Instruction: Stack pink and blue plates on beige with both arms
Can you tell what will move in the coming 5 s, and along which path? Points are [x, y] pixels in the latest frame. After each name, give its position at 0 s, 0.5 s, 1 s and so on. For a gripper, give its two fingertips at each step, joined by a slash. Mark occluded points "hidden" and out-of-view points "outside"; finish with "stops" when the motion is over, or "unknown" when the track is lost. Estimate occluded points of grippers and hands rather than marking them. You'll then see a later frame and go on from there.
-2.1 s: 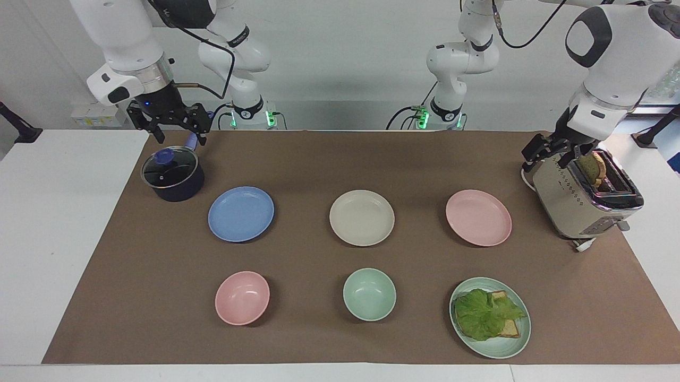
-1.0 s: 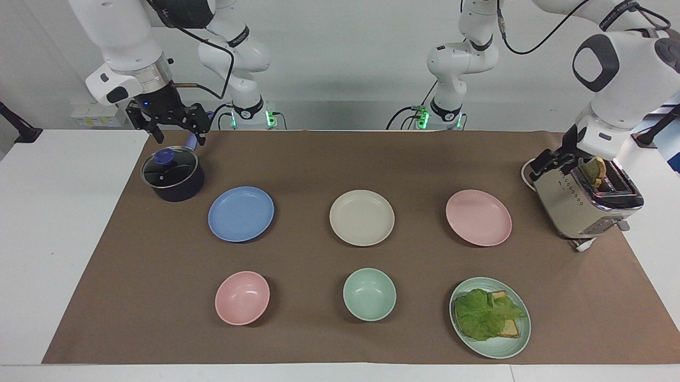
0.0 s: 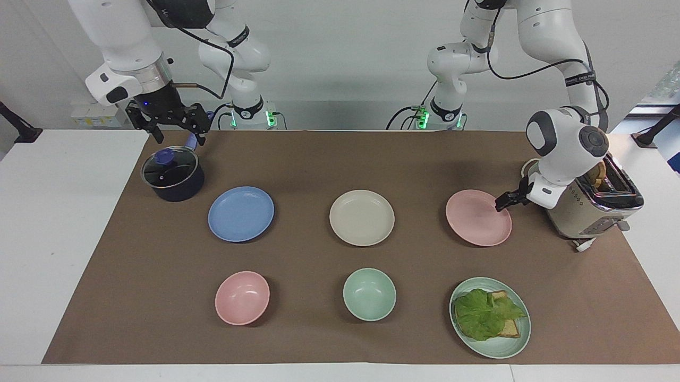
pink plate: [478, 218] [478, 216] [476, 211] [465, 203] [421, 202] [377, 214] [362, 216] stops
robot's left gripper: [494, 207]/[517, 200] [495, 205]/[507, 202] [501, 201]/[503, 200] [499, 187]/[500, 186] [431, 190]/[432, 190] [402, 206]/[403, 206] [395, 207]/[414, 203] [452, 215]/[478, 209] [513, 192]/[545, 189] [524, 170]/[559, 167] [521, 164]/[555, 161]
robot's right gripper: [162, 140]/[201, 142] [162, 140]/[201, 142] [162, 140]/[201, 142] [162, 140]/[201, 142] [162, 140]/[201, 142] [162, 140]/[201, 142] [162, 140]/[201, 142] [164, 137]/[202, 139] [161, 144]/[200, 146] [162, 178]/[198, 179] [185, 209]/[214, 209]

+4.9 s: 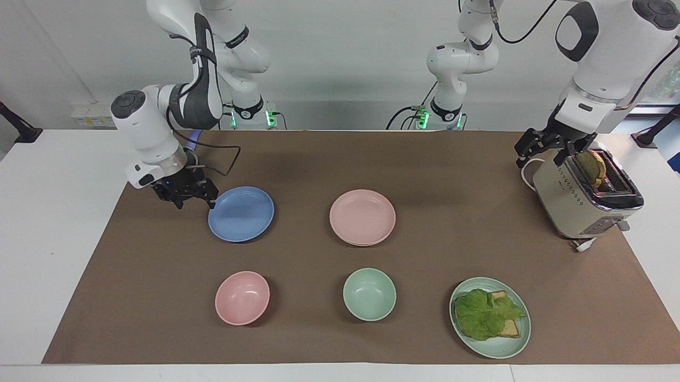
blue plate: [241, 213] [241, 213] [241, 213] [244, 213] [304, 209] [353, 214] [364, 216] stops
robot's right gripper: [177, 204]/[208, 204] [203, 218]/[224, 217] [210, 219]/[222, 218] [216, 213]/[218, 213] [284, 206]/[285, 205] [331, 211]/[332, 210] [334, 213]/[335, 213] [332, 210]/[333, 210] [324, 211]/[338, 210] [292, 205]/[321, 205] [216, 194]/[246, 198]

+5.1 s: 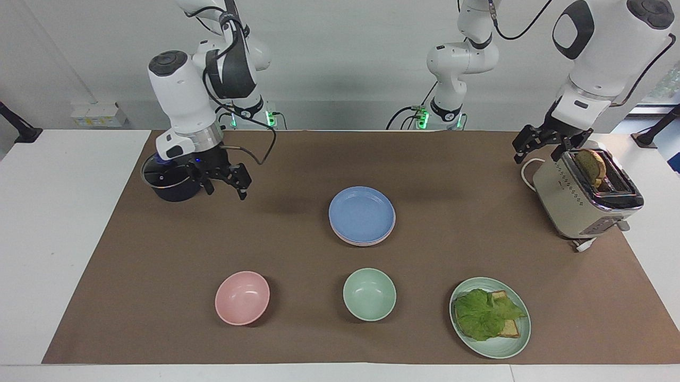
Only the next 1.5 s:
robot's right gripper: [204, 189]/[234, 194] [165, 152]/[201, 157] [161, 141]/[198, 147] [162, 140]/[200, 145]

